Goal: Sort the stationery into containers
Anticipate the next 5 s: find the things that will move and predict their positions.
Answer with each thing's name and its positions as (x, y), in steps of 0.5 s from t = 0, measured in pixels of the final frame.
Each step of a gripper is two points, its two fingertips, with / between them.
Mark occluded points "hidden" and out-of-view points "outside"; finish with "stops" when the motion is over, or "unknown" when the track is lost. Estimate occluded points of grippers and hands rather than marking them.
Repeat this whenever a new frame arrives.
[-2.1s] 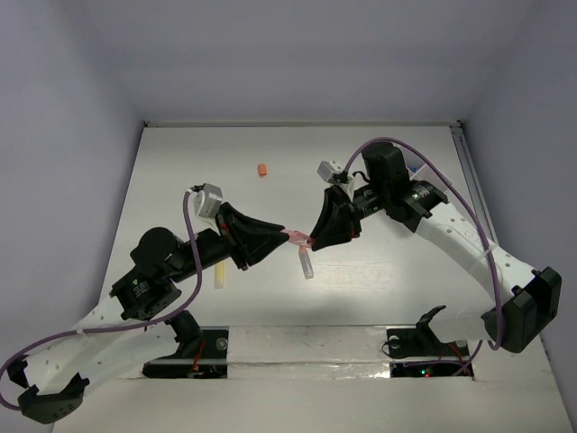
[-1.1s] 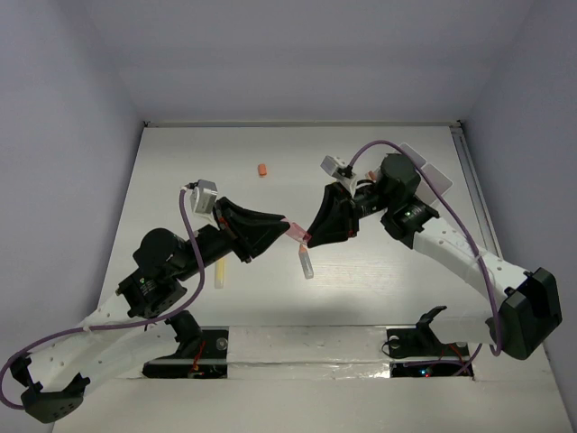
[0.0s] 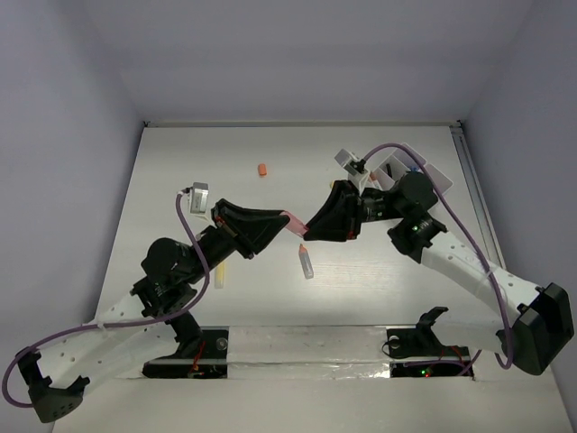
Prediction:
pink translucent correction tape: (295, 225) (294, 217) (289, 213) (287, 202) (287, 191) (308, 175) (359, 165) (403, 186) (410, 199) stops
robot's left gripper: (290, 215)/(291, 217) (294, 206)/(296, 208) (288, 202)/(290, 204) (281, 196)/(283, 198) (279, 208)/(282, 209) (269, 231)/(289, 241) (244, 221)/(271, 238) (229, 228)/(252, 252) (232, 233)/(253, 259) (235, 232)/(258, 259) (238, 232)/(261, 257)
robot's right gripper: (301, 233)/(300, 231) (298, 229)/(297, 226) (292, 225)/(292, 222) (294, 208)/(293, 206) (298, 204)/(297, 202) (303, 179)/(303, 177) (364, 171)/(367, 171) (401, 190)/(404, 190) (409, 202)/(412, 202) stops

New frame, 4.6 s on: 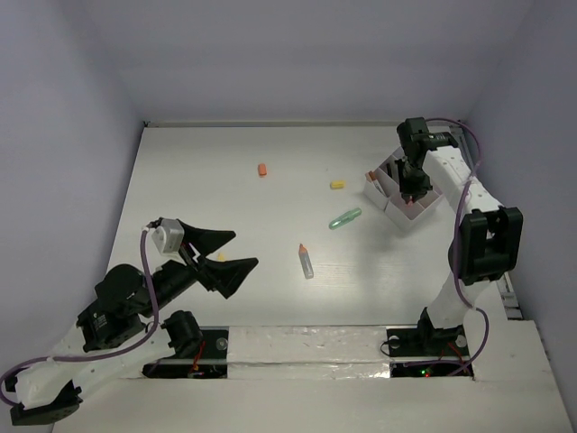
pink translucent correction tape: (410, 200) (407, 200) (410, 211) (408, 213) hidden hidden hidden hidden hidden hidden hidden
small yellow cap: (337, 184) (337, 184) (337, 184) (337, 184) (337, 184) (337, 184) (337, 184) hidden hidden (325, 170) (325, 170)
robot's left gripper: (236, 232)/(258, 259) (238, 231)/(261, 257) (238, 231)/(262, 256) (241, 228)/(267, 251) (244, 225)/(273, 242) (273, 232)/(295, 243) (279, 236)/(300, 246) stops
robot's right gripper: (409, 201)/(413, 201) (406, 199)/(410, 199) (400, 197)/(409, 197) (380, 183)/(392, 183) (339, 206)/(349, 204) (333, 228)/(353, 226) (327, 219)/(346, 218) (329, 216)/(339, 214) (327, 217)/(344, 216) (324, 205)/(338, 206) (336, 214)/(342, 214)

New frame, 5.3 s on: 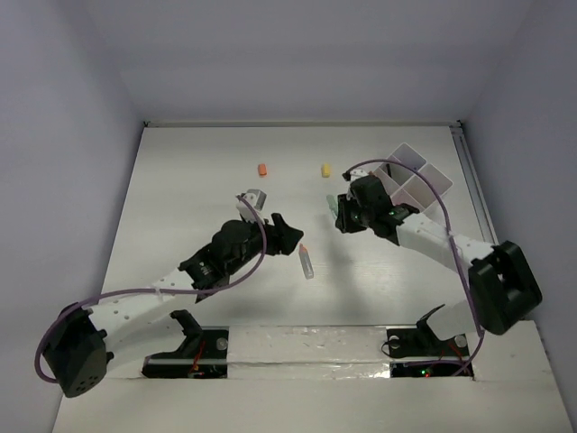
green translucent correction tape: (334, 208) (306, 232) (305, 231) (304, 225) (302, 223) (300, 220) (298, 218) (299, 221) (300, 220) (302, 216) (301, 208)
robot's left gripper: (282, 228)/(301, 231) (284, 217)/(299, 215) (287, 214)/(298, 213) (290, 215)/(298, 213) (296, 213)/(298, 213) (295, 213)/(296, 212) (295, 209)/(296, 208) (298, 217)/(299, 216) (301, 219)/(303, 219) (301, 213)/(303, 213) (302, 206)/(304, 206)
robot's right gripper: (335, 225)/(341, 223) (312, 246)/(316, 242) (311, 246)/(315, 242) (309, 239)/(313, 235) (308, 239)/(312, 236) (302, 239)/(307, 235) (301, 231)/(306, 227) (300, 232)/(305, 228) (302, 233)/(307, 229) (304, 224)/(309, 220) (305, 217)/(310, 213)

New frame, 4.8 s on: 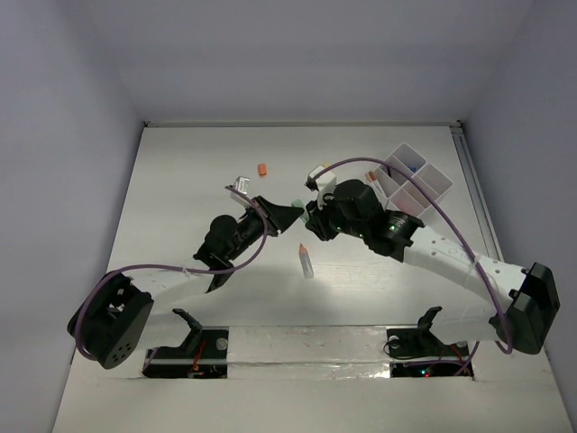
green translucent correction tape: (302, 212) (301, 206) (310, 208) (331, 186) (366, 194) (400, 202) (404, 202) (406, 204) (407, 207) stops
robot's left gripper: (302, 210)/(303, 210) (301, 204)/(303, 203) (303, 218)/(309, 218) (283, 219)/(299, 224) (266, 228)/(283, 237) (264, 230)/(280, 240) stops
robot's right gripper: (306, 221)/(310, 216) (303, 215)/(308, 210) (311, 214)/(316, 210) (334, 196)/(339, 193) (381, 211)/(386, 213) (395, 207)/(399, 210) (400, 207)/(403, 211) (401, 209)/(405, 213) (402, 212)/(405, 216) (403, 210)/(407, 215) (405, 201)/(414, 210)

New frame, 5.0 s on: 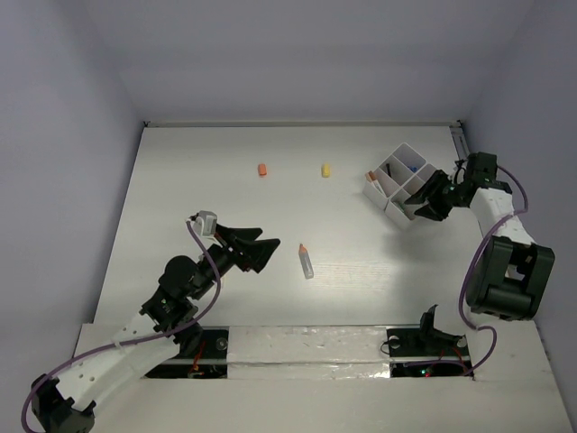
robot's left gripper: (261, 229)/(278, 238) (263, 229)/(271, 232) (263, 227)/(264, 227) (256, 227)/(258, 227) (252, 225)/(256, 224) (245, 194)/(256, 191) (252, 165)/(269, 165) (255, 154)/(274, 162) (258, 160)/(273, 167) (252, 167)/(261, 171) (253, 165)/(265, 170)
robot's right gripper: (405, 201)/(414, 210) (368, 194)/(368, 194) (289, 191)/(302, 190) (257, 169)/(279, 164) (252, 177)/(267, 173) (270, 144)/(287, 140) (303, 158)/(307, 157) (301, 155)/(312, 151) (299, 157)/(311, 153) stops

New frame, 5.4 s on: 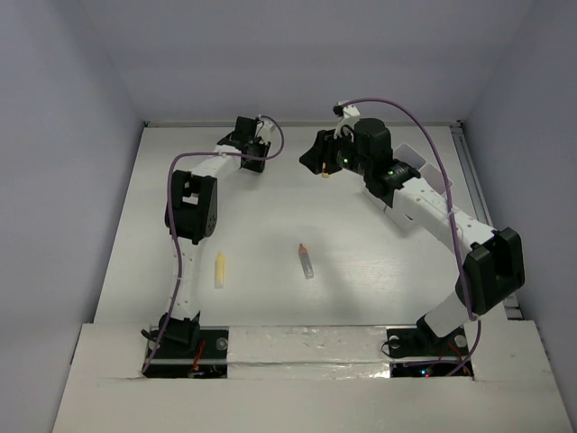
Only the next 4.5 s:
grey highlighter with orange tip: (306, 262) (306, 262) (306, 262) (306, 262) hidden hidden hidden (284, 206) (274, 209) (268, 214)
robot's left gripper: (259, 167)/(264, 168) (284, 202)/(289, 202) (287, 204)/(300, 202) (275, 195)/(277, 195) (266, 214)/(268, 214) (266, 221)/(268, 222) (268, 223)/(274, 224) (273, 223)/(283, 227) (274, 224)/(283, 227) (272, 223)/(275, 224)
robot's right gripper: (299, 159)/(310, 155) (296, 165)/(317, 158) (323, 193)/(332, 192) (309, 247)/(316, 244) (295, 252)/(308, 247) (298, 246)/(305, 243) (298, 228)/(304, 226) (279, 199)/(285, 199) (263, 207)/(269, 206) (262, 211)/(267, 211)

